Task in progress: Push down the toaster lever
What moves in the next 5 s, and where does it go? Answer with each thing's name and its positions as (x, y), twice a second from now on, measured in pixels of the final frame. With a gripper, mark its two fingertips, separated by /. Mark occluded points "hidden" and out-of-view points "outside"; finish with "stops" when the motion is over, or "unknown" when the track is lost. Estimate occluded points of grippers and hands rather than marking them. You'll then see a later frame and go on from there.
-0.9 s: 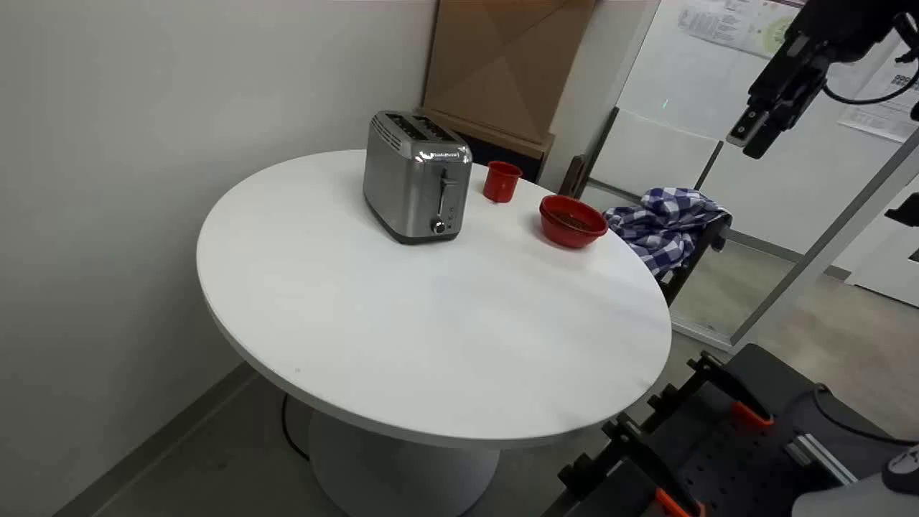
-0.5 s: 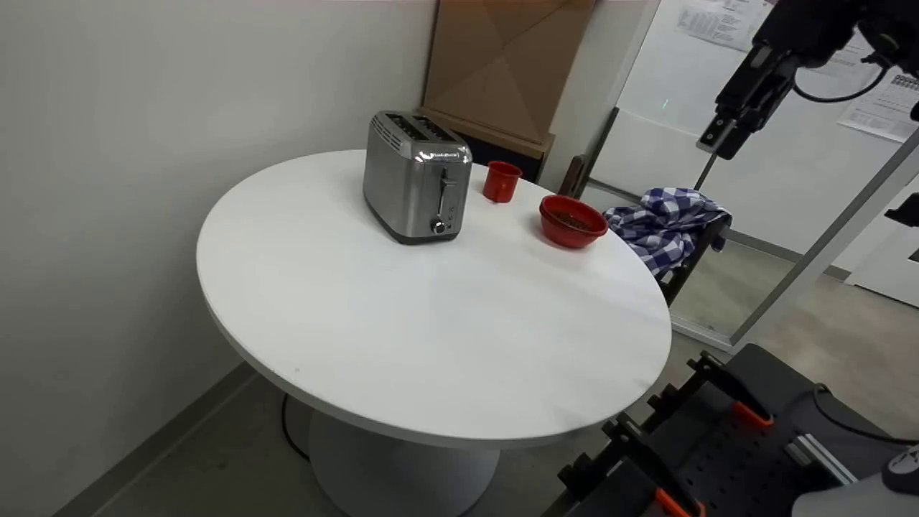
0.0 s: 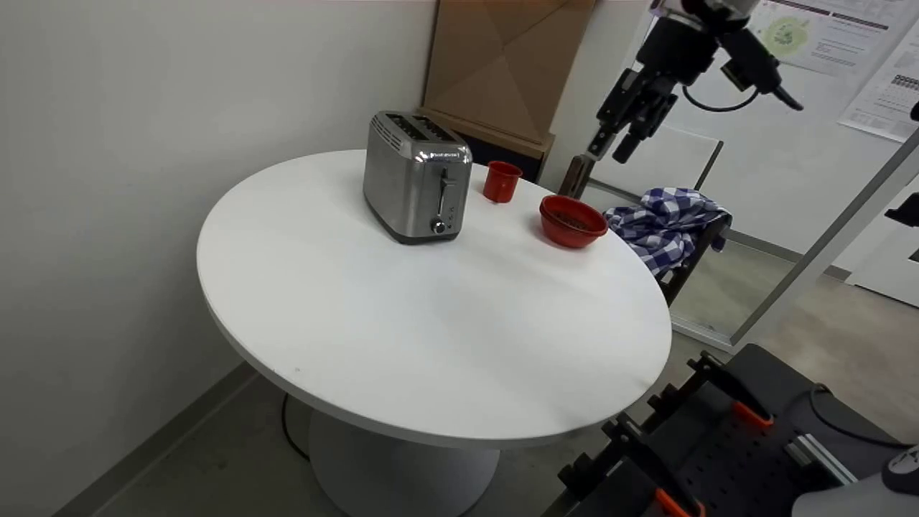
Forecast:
black toaster lever: (448, 181) (448, 181) (448, 181) (448, 181) (448, 181) (445, 194) (444, 203) (443, 212) stops
gripper: (615, 160)/(590, 158) (534, 164)/(522, 166) (484, 163)/(484, 163) (463, 173)/(462, 173) (447, 179)/(447, 179) (442, 193)/(442, 193) (443, 208)/(443, 209) (445, 208)/(440, 211) (471, 214)/(447, 217) (542, 207)/(512, 205) (608, 161)/(585, 166)

